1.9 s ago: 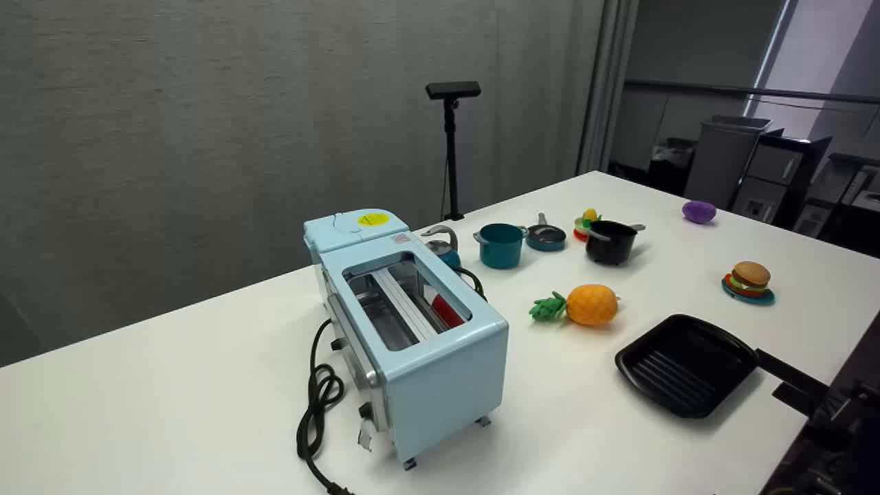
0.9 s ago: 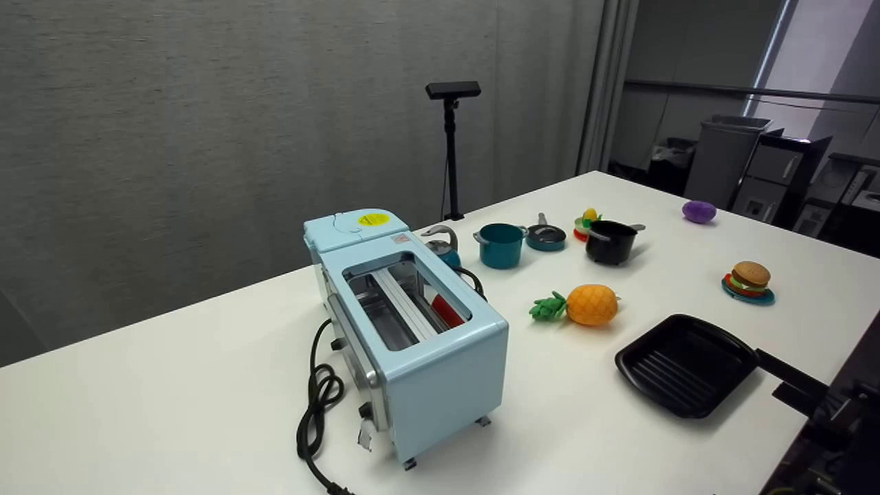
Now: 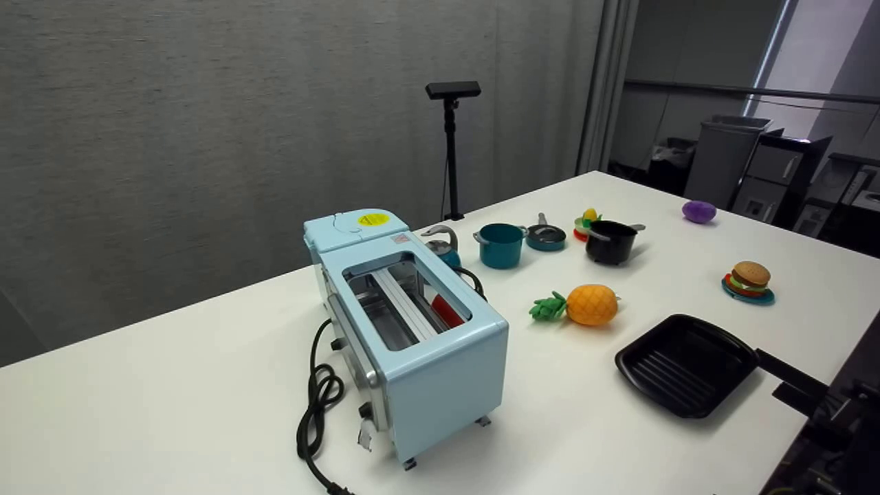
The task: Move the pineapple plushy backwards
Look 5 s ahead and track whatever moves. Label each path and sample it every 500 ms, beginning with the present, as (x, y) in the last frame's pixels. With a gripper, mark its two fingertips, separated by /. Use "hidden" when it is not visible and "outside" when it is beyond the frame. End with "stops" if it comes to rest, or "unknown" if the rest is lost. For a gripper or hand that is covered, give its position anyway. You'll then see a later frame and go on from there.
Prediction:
gripper: outside outside outside outside outside outside (866, 133)/(862, 162) (811, 147)/(799, 172) (760, 153)/(743, 176) (716, 162)/(697, 186) (688, 202)/(673, 228)

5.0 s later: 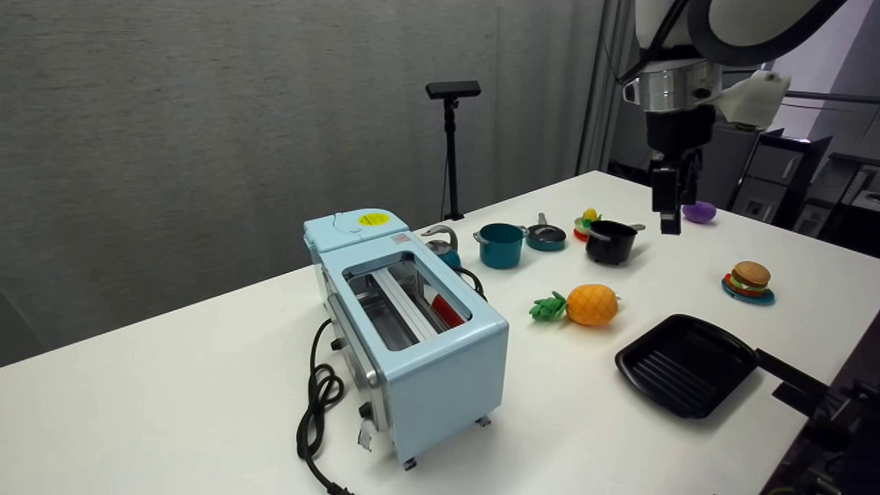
gripper: (688, 202)/(673, 228) (684, 208)/(670, 235) (683, 207)/(669, 234) (683, 205)/(668, 233) (669, 220)/(654, 251) (645, 235)/(628, 265) (626, 231)/(600, 258) (613, 257)/(588, 285) (607, 279)/(584, 308) (600, 282)/(578, 310) (597, 286)/(580, 306)

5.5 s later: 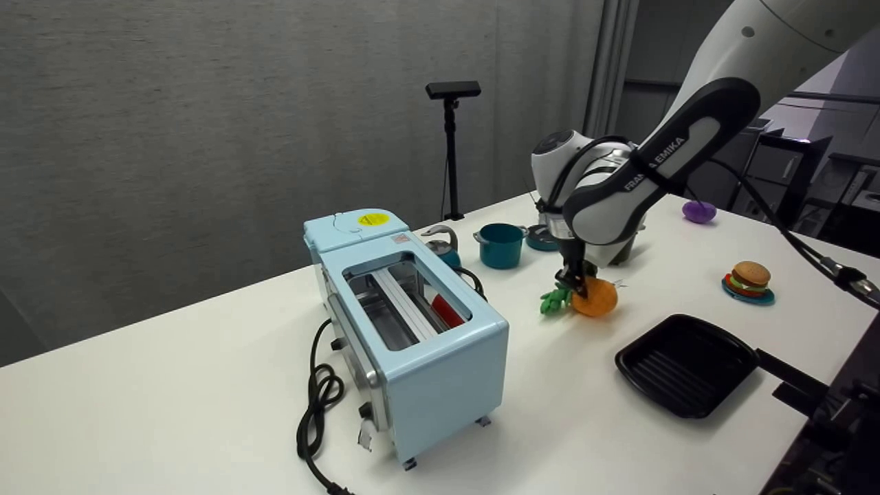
pineapple plushy: (584, 297) (578, 279) (570, 261) (558, 247) (540, 241) (527, 241) (525, 247) (525, 282) stops
gripper: (592, 285)/(584, 295) (580, 265)/(574, 270) (582, 255)/(574, 257) (573, 239)/(564, 240) (552, 234)/(544, 235) (539, 235)/(526, 236) (551, 230)/(515, 234) (559, 223)/(519, 228) stops

